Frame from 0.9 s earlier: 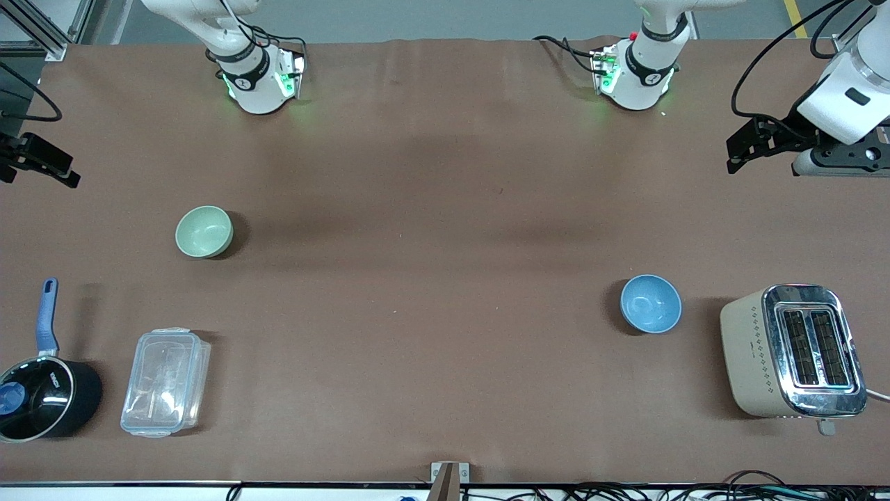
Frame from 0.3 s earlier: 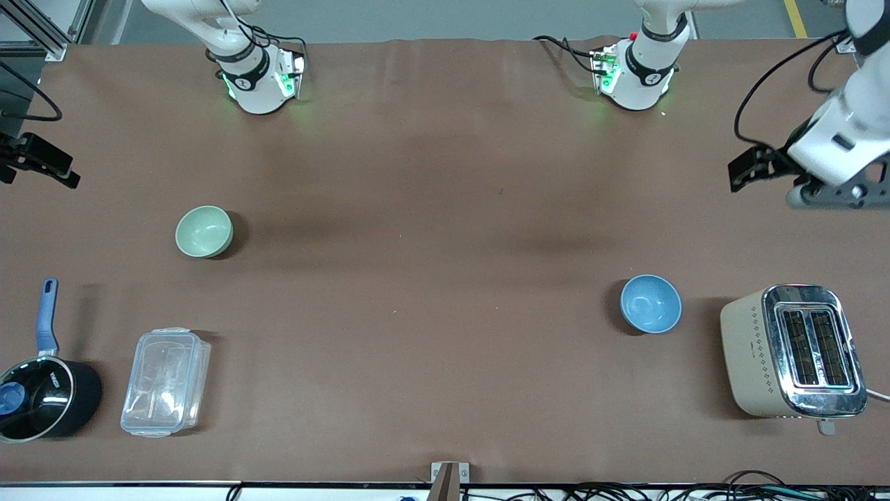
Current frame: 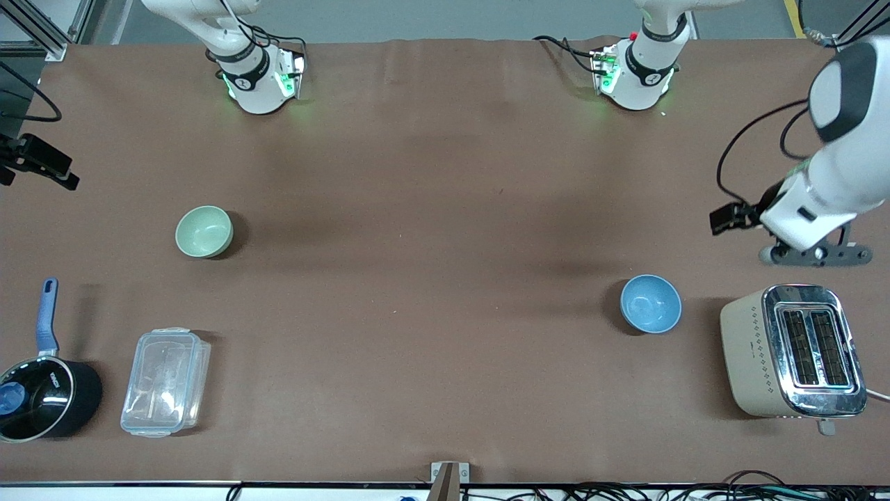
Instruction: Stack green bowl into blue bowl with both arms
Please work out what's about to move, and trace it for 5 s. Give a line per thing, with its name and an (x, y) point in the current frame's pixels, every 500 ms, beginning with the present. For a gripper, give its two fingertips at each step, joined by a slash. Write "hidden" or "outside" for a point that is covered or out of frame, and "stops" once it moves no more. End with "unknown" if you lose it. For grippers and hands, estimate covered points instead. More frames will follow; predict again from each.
blue bowl: (651, 303) (651, 303) (651, 303) (607, 294) (562, 284) (495, 264) (442, 252) (430, 252) stops
green bowl: (204, 231) (204, 231) (204, 231) (204, 231) (204, 231) (204, 231) (204, 231) (211, 231) (219, 230) (289, 237) (341, 237)
robot's left gripper: (715, 233)/(767, 233) (681, 282)/(723, 281) (663, 300)/(690, 299) (669, 302)/(670, 302) (622, 294)/(624, 294) (520, 257)/(522, 256) (461, 243)/(463, 242) (442, 251)/(458, 247) (517, 291)/(558, 278) (654, 273)/(708, 267) (738, 226)/(796, 226)
robot's right gripper: (15, 180)/(74, 185) (14, 181)/(74, 185) (17, 180)/(76, 185) (57, 199)/(109, 203) (108, 219)/(150, 223) (140, 227)/(173, 231) (175, 232)/(194, 233) (188, 229)/(190, 229) (182, 226)/(183, 226) (273, 235)/(274, 236) (368, 230)/(369, 231)

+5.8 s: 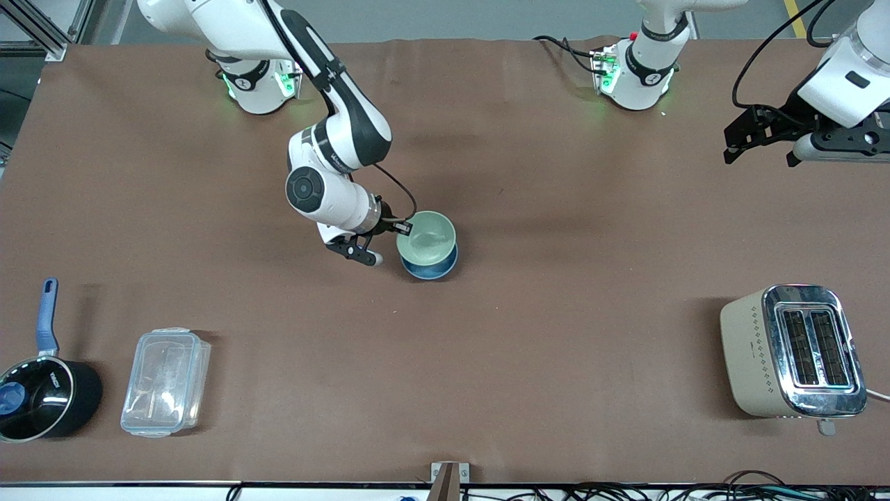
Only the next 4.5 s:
robot's left gripper: (728, 160)/(786, 162) (729, 164)/(787, 168) (733, 171)/(791, 174) (737, 178)/(794, 180) (736, 180)/(793, 182) (738, 182)/(795, 184) (755, 184)/(813, 184) (762, 186)/(820, 185) (767, 188)/(825, 187) (774, 185)/(832, 183)
robot's right gripper: (401, 228)/(403, 229) (402, 235)/(404, 236) (405, 237)/(407, 237) (408, 235)/(411, 237) (382, 236)/(409, 248) (233, 256)/(268, 270) (119, 228)/(160, 238) (28, 199)/(80, 203) (26, 175)/(88, 178) outside/(58, 176)

